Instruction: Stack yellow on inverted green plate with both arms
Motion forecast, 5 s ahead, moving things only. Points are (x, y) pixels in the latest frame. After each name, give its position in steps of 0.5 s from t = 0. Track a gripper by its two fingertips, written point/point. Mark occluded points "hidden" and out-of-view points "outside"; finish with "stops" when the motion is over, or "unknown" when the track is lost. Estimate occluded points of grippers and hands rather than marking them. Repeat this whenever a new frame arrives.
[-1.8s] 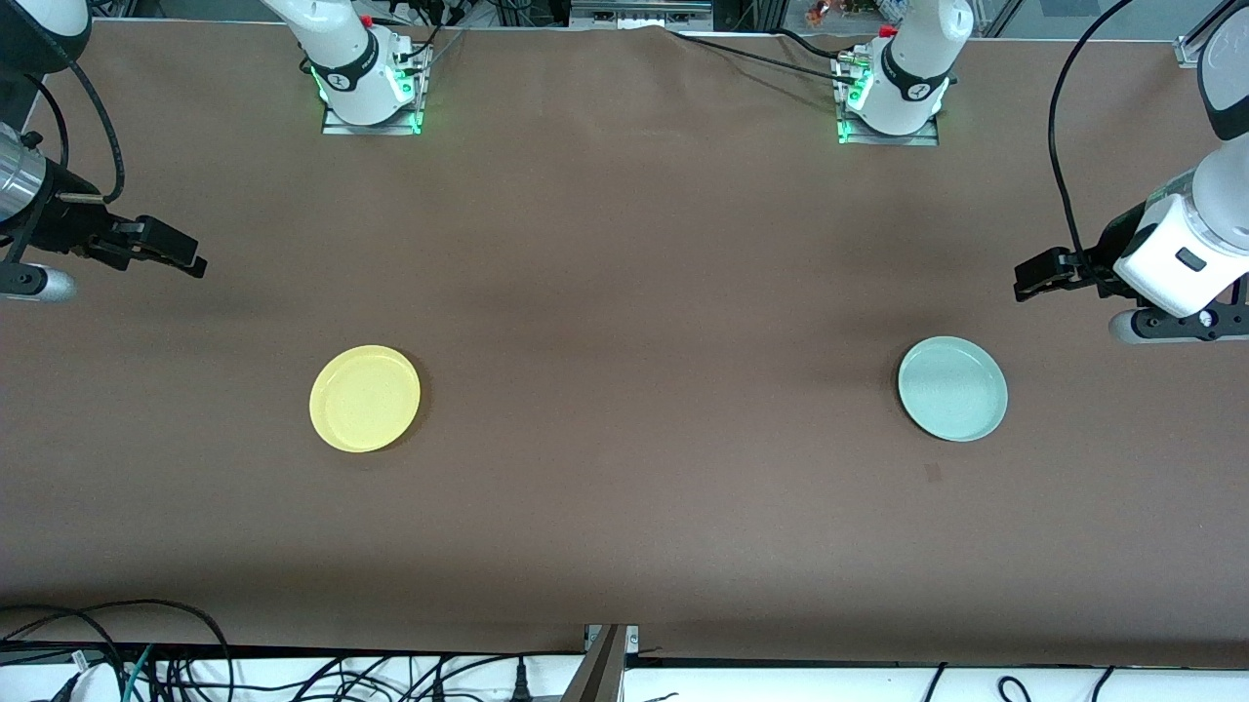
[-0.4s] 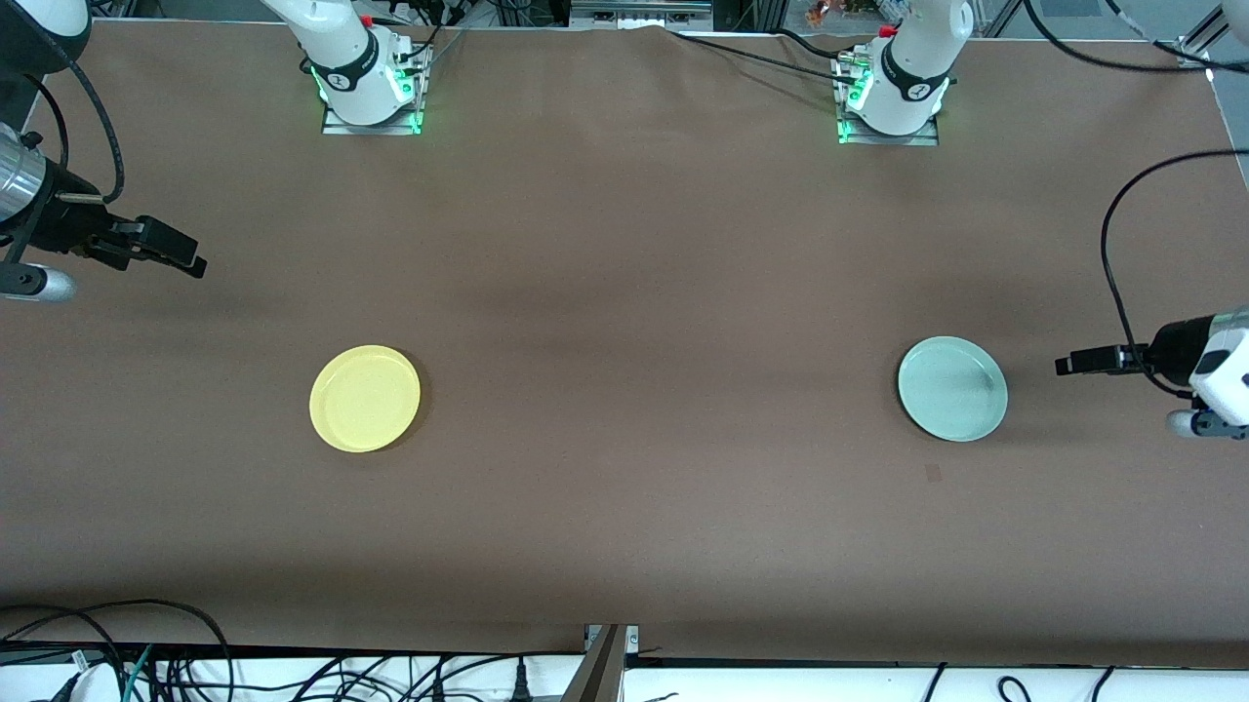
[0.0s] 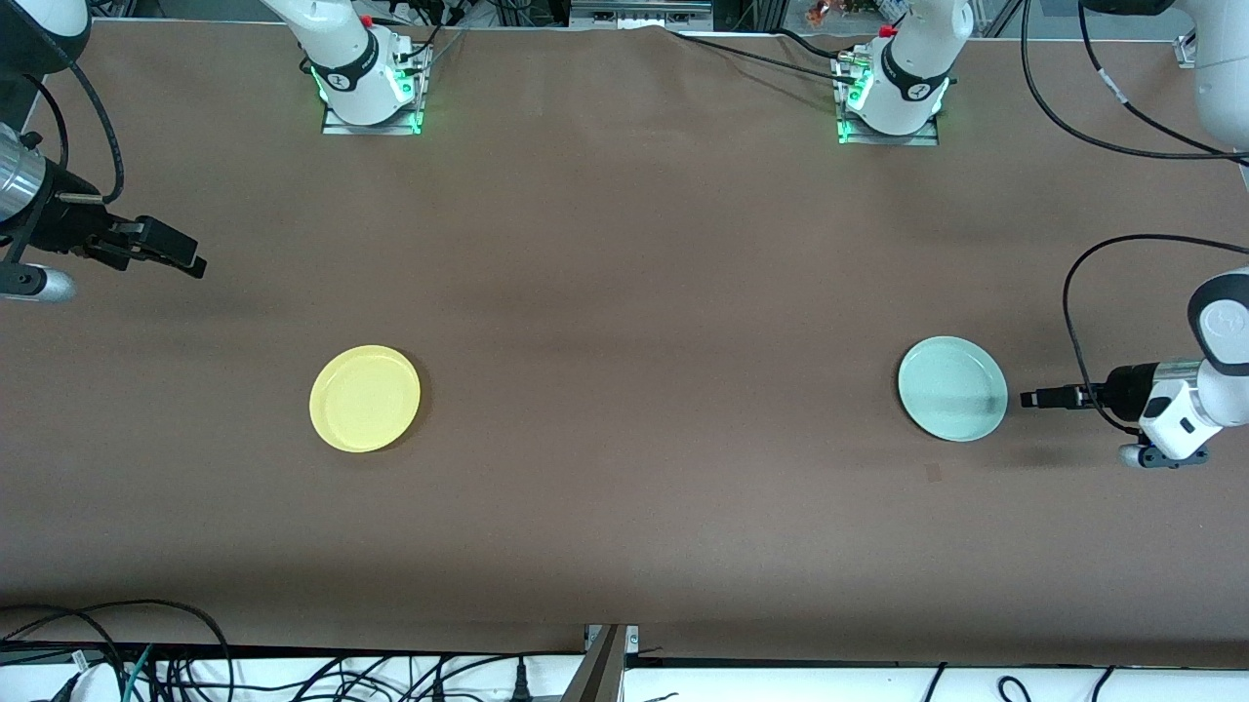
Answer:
pale green plate: (952, 388) (952, 388) (952, 388) (952, 388) (946, 390) (931, 409) (904, 428) (837, 432) (792, 420) (747, 408) (703, 396)
robot's left gripper: (1025, 399)/(1068, 398) (1004, 401)/(1043, 402) (992, 383)/(1028, 384) (987, 384)/(1005, 384) (995, 385)/(996, 385) (1001, 411)/(1002, 411) (974, 428)/(975, 429) (893, 409)/(894, 409) (775, 373)/(776, 373) (735, 363)/(736, 363) (720, 359)/(721, 359)

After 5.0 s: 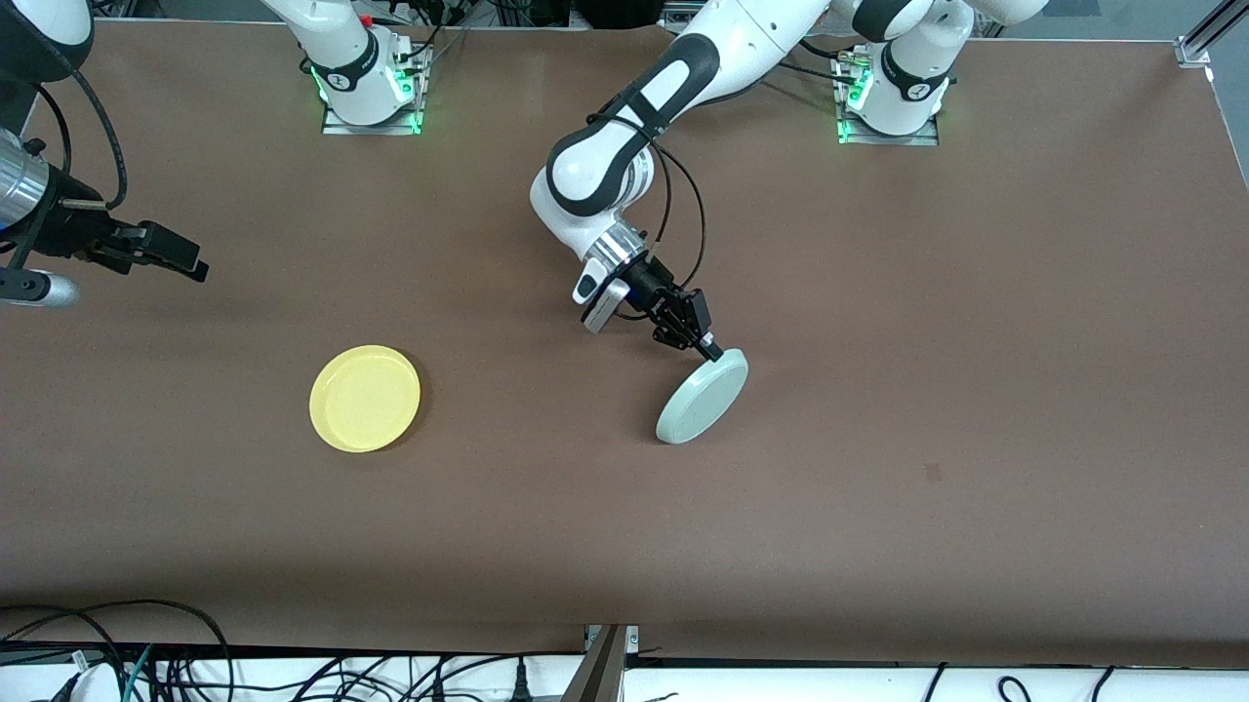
pale green plate: (703, 396) (689, 391) (665, 379) (637, 374) (626, 380) (629, 390) (643, 398) (651, 401) stops
robot's left gripper: (720, 359)/(721, 359) (712, 359)/(713, 358) (670, 351)/(693, 343) (602, 348)/(650, 338) (577, 367)/(628, 362) (586, 383)/(638, 376) (591, 387)/(643, 380) (613, 385)/(667, 375) (596, 395)/(650, 384) (654, 412)/(713, 400) (843, 395)/(913, 391)
robot's right gripper: (131, 267)/(200, 274) (132, 268)/(201, 275) (133, 268)/(201, 275) (133, 269)/(202, 276) (133, 269)/(202, 276) (133, 269)/(202, 276) (128, 279)/(194, 288) (142, 291)/(205, 303) (201, 333)/(257, 342) (238, 351)/(290, 359) (276, 372)/(325, 378)

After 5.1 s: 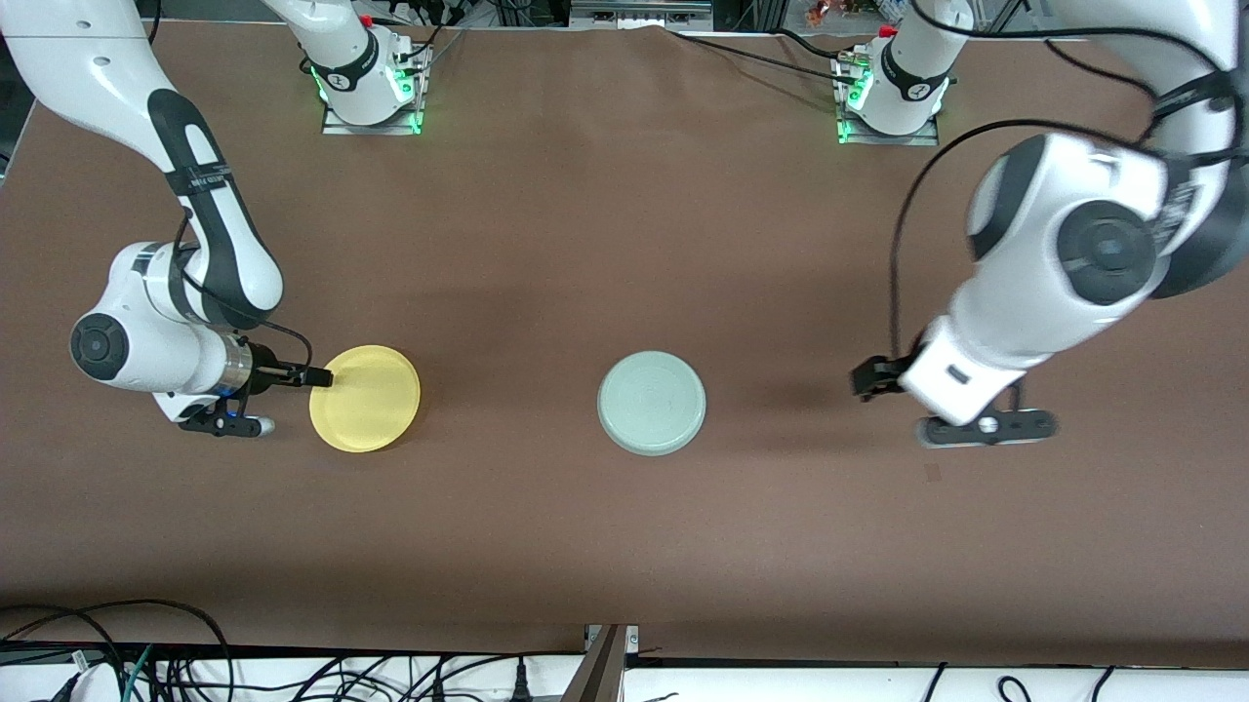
yellow plate: (365, 398) (365, 398) (365, 398) (364, 399) (376, 408) (424, 415) (556, 400) (639, 393) (654, 391) stops
robot's left gripper: (871, 391)/(942, 387) (1022, 339)/(1096, 334) (1051, 281)/(1125, 278) (1040, 274)/(1112, 272) stops
robot's right gripper: (279, 376)/(327, 381) (270, 395)/(319, 396) (283, 397)/(326, 398) (309, 398)/(315, 398) (320, 402)/(322, 402) (367, 400)/(368, 400) (496, 380)/(497, 381) (610, 363)/(612, 364) stops

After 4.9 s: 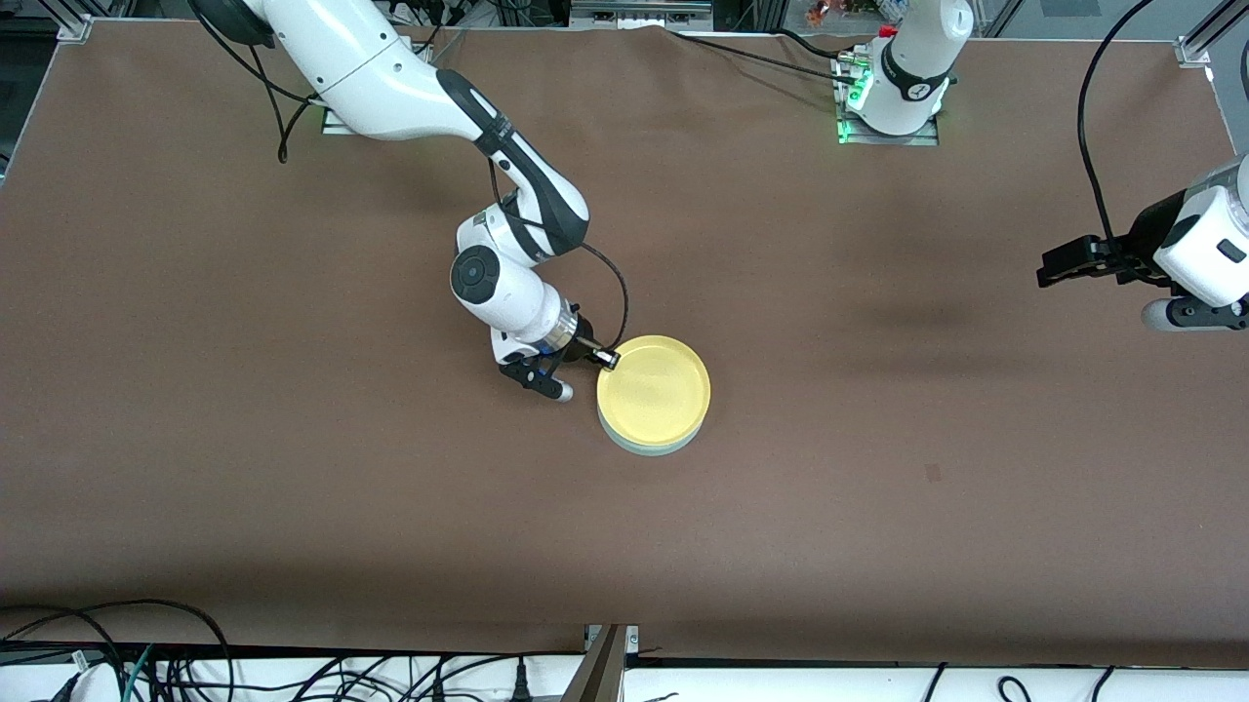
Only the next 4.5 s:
robot's right gripper: (607, 365)/(609, 366) (591, 360)/(619, 373) (555, 368)/(596, 388) (373, 374)/(421, 402) (248, 352)/(295, 384) (169, 279)/(229, 305) (121, 230)/(191, 237) (123, 227)/(195, 220) (111, 224)/(184, 216) (105, 223)/(178, 216)

